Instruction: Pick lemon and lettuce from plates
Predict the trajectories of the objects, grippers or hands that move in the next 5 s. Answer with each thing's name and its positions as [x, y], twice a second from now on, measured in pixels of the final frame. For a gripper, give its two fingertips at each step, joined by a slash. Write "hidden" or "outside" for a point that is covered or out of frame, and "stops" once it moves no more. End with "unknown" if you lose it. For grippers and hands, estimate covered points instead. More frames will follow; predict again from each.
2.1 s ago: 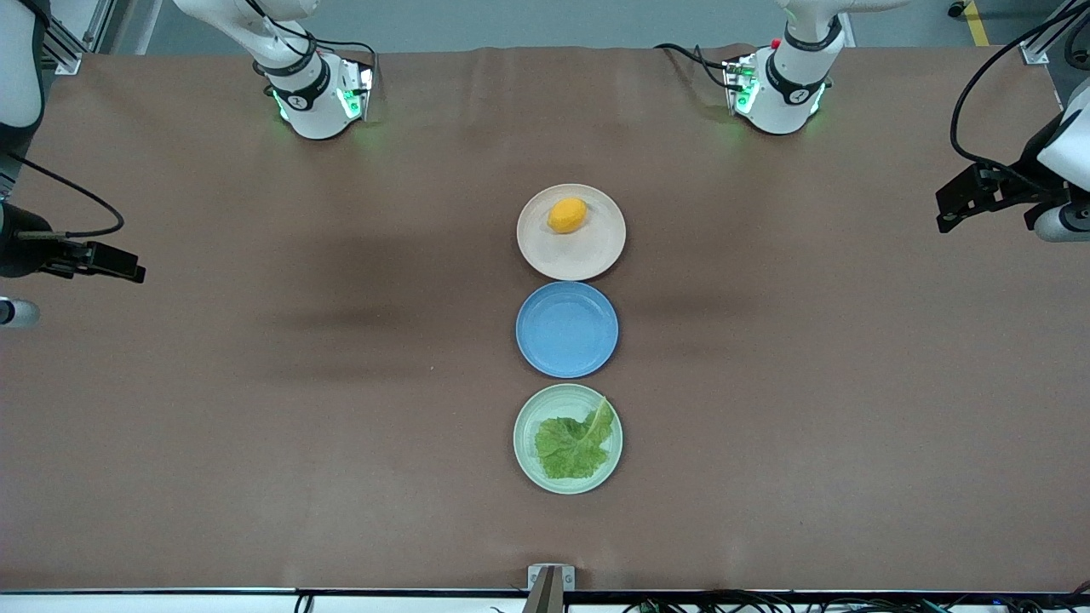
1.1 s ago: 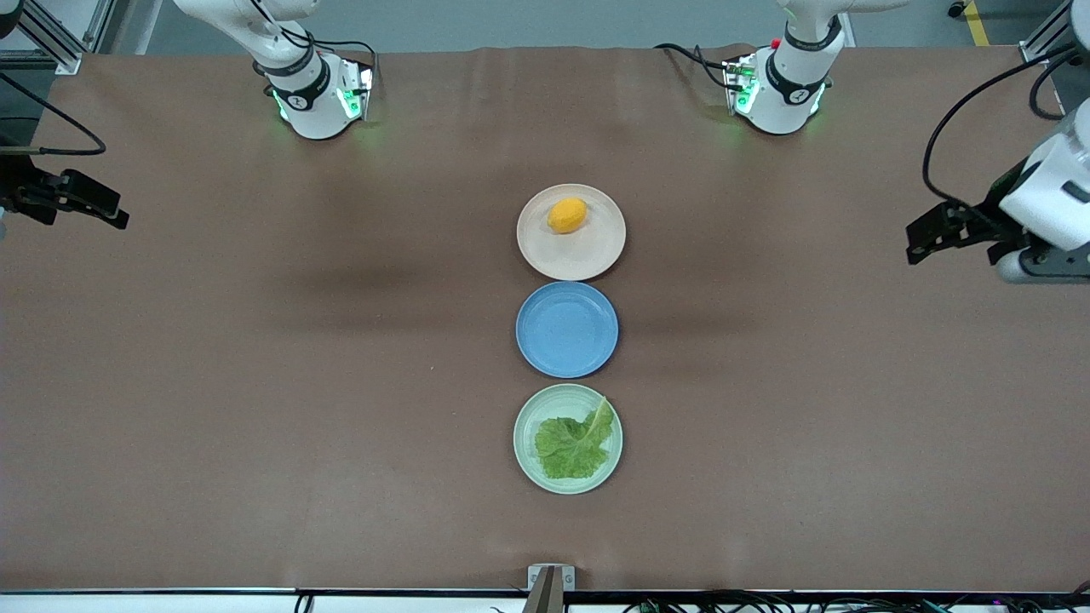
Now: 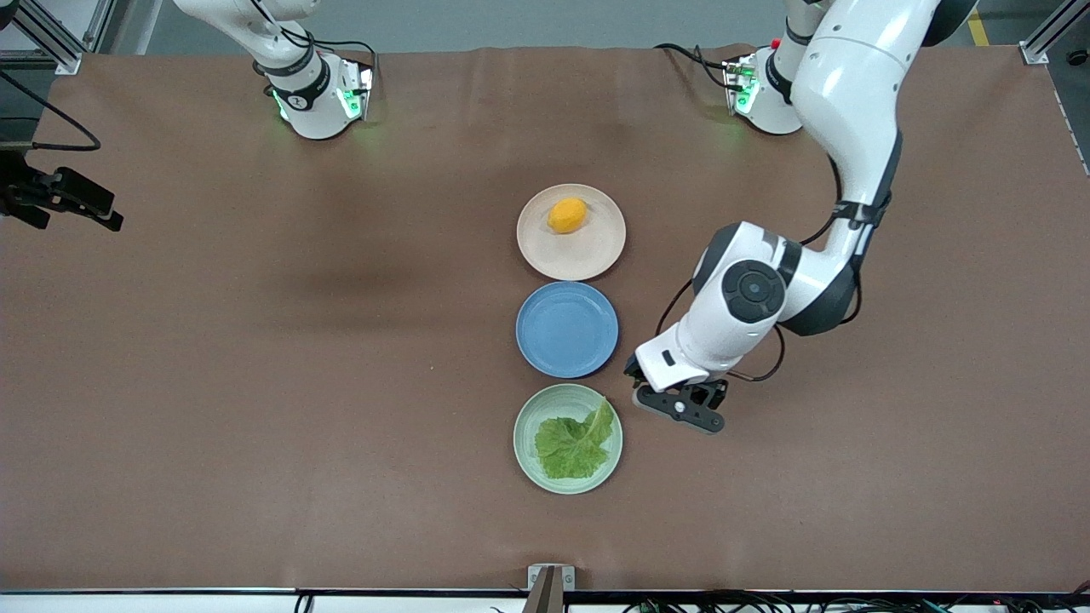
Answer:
green lettuce leaf: [574, 443] [574, 443] [574, 443] [574, 443] [573, 443] [570, 443] [568, 443] [615, 448] [720, 430] [799, 388] [815, 366]
robot's left gripper: [637, 385]/[686, 405] [600, 392]/[644, 413] [582, 395]/[618, 414] [570, 412]/[602, 430] [579, 419]/[600, 433] [585, 424]/[587, 425] [586, 423]/[587, 425] [630, 437]/[632, 438] [751, 398]/[754, 399] [830, 358]/[832, 358] [833, 339]/[835, 340]
robot's right gripper: [49, 223]/[117, 225] [51, 224]/[119, 225] [55, 224]/[122, 225] [58, 220]/[125, 221] [47, 218]/[117, 218] [45, 218]/[115, 218] [139, 247]/[201, 249] [347, 215]/[399, 234] [486, 191]/[528, 213] [534, 206]/[569, 229] [545, 201]/[576, 226]

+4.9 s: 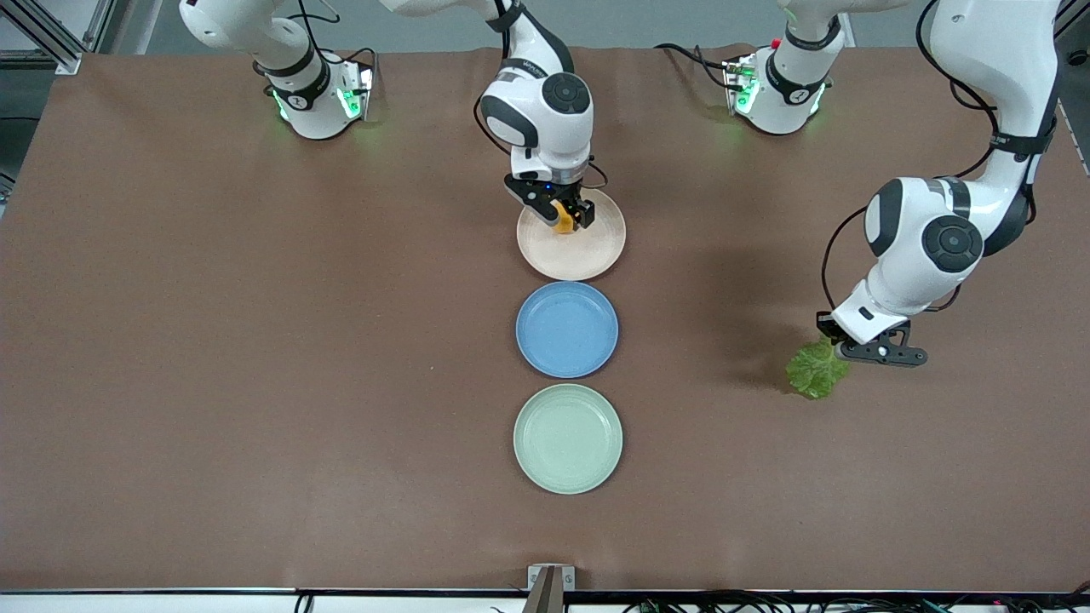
yellow lemon: [567, 215] [567, 215] [549, 230] [478, 267] [384, 302] [298, 332] [311, 321] stops
robot's left gripper: [835, 342]/[837, 342] [818, 337]/[829, 338] [825, 352]/[872, 357] [864, 344]/[926, 349] [886, 320]/[954, 324] [896, 277]/[965, 281] [909, 273]/[981, 277] [931, 256]/[1004, 259] [936, 208]/[1010, 210] [914, 184]/[986, 187] [913, 184]/[986, 186]
robot's right gripper: [544, 201]/[575, 227] [552, 204]/[578, 227] [545, 218]/[567, 234] [457, 288]/[487, 297] [307, 341]/[338, 343] [283, 331]/[312, 330] [296, 322]/[325, 320] [282, 323]/[325, 319] [211, 316]/[261, 314] [122, 304]/[182, 304] [81, 295]/[148, 295]

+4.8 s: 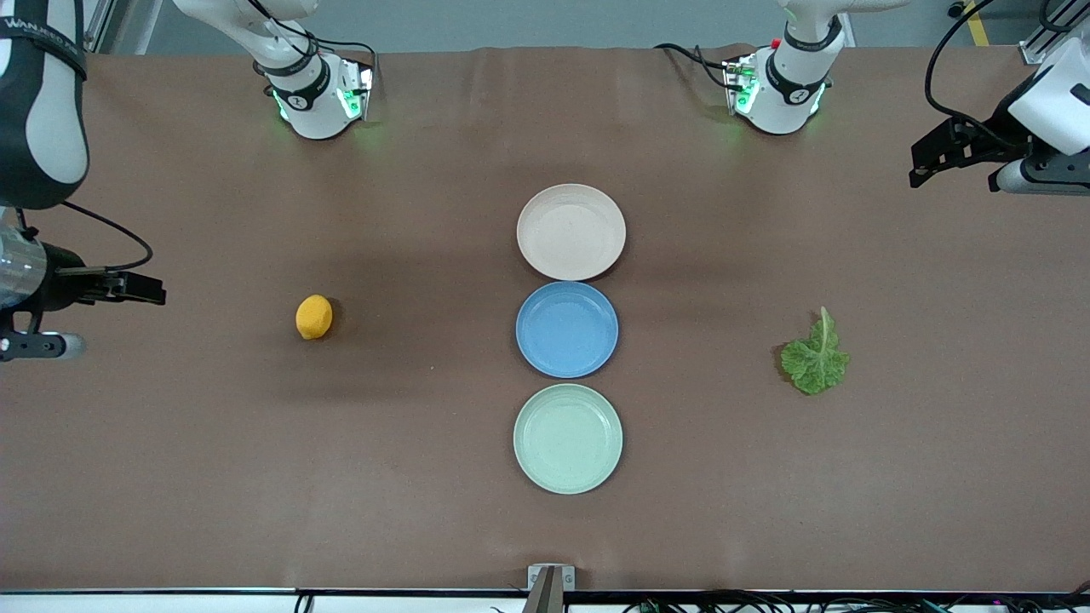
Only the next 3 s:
robot's right gripper: [95, 297]/[160, 298] [87, 280]/[153, 281] [78, 257]/[144, 258] [60, 224]/[128, 226] [40, 210]/[110, 210] [49, 215]/[116, 215] [48, 215]/[116, 214]

